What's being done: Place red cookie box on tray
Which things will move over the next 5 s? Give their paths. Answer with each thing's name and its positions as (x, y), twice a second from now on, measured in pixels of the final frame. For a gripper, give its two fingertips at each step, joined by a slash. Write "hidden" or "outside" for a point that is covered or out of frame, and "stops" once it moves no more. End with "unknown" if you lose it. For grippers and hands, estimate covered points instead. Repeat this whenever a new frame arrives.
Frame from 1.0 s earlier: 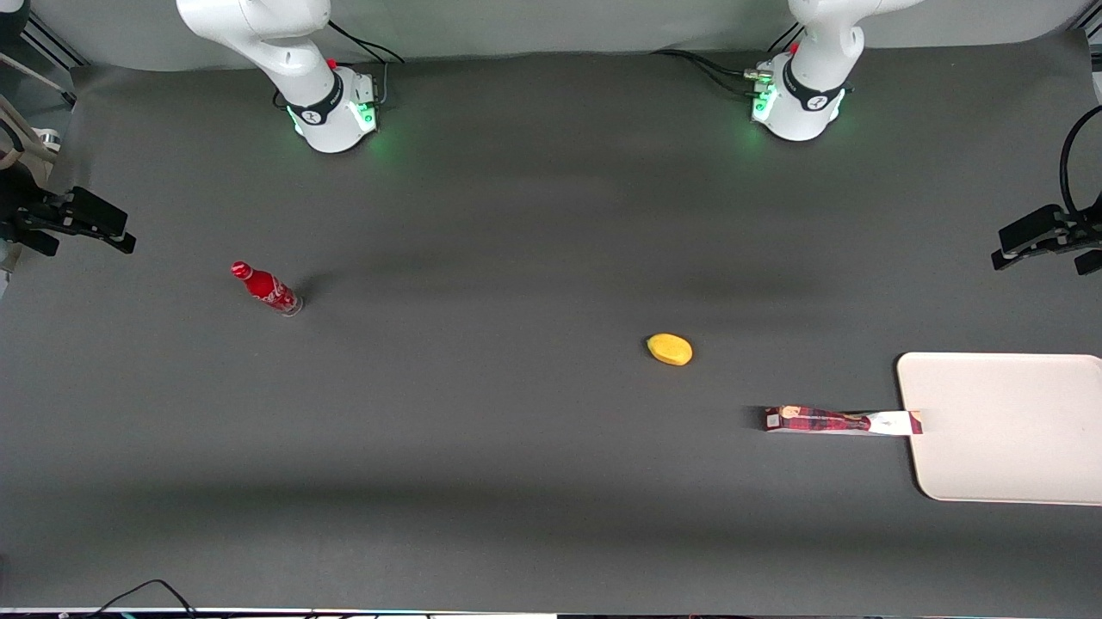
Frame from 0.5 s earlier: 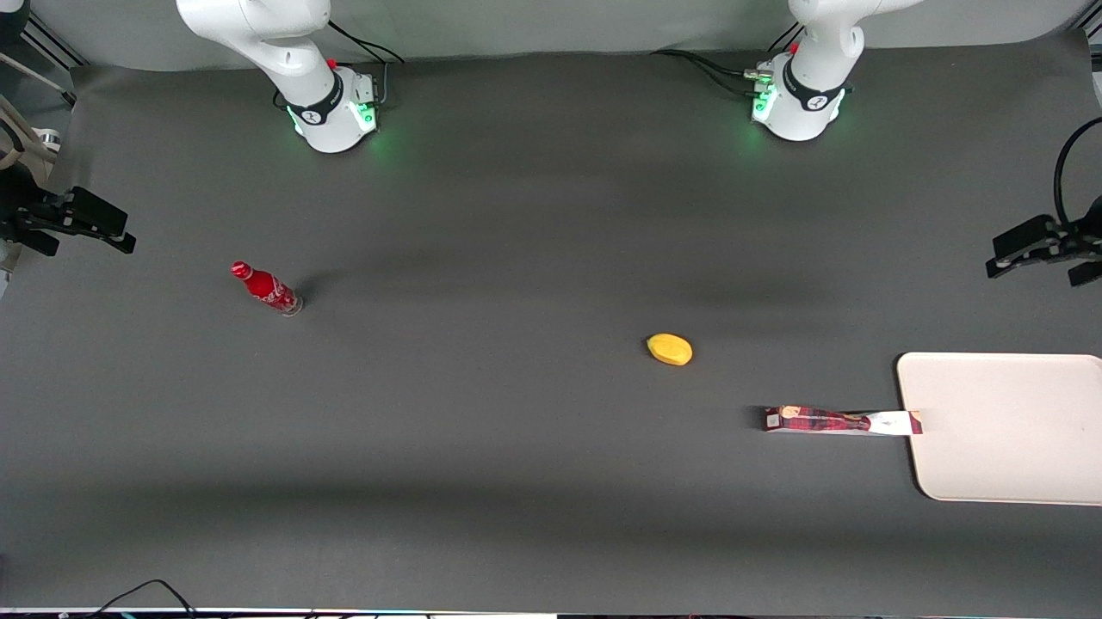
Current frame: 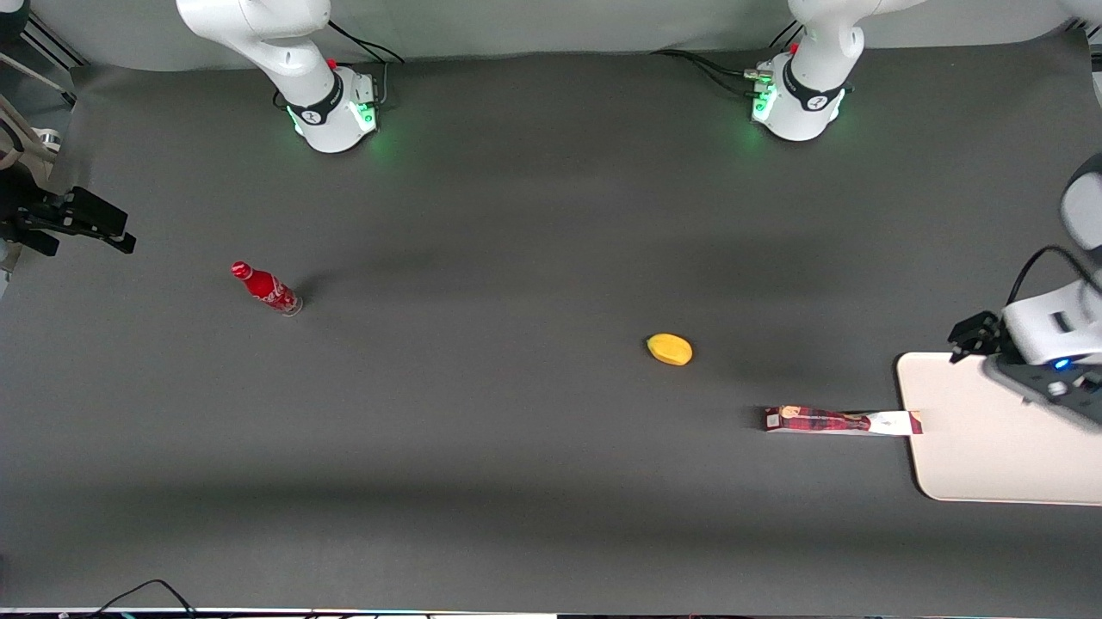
red cookie box: (842, 421) (842, 421) (842, 421) (842, 421) (842, 422) (859, 430) (935, 442) (1045, 423) (1100, 404) stops
right gripper: (1030, 378)/(1061, 406) (911, 409)/(928, 447) (880, 406)/(891, 444) (853, 405)/(859, 442) (844, 409)/(849, 441) (862, 421)/(866, 439) (944, 427)/(956, 442) outside outside outside outside

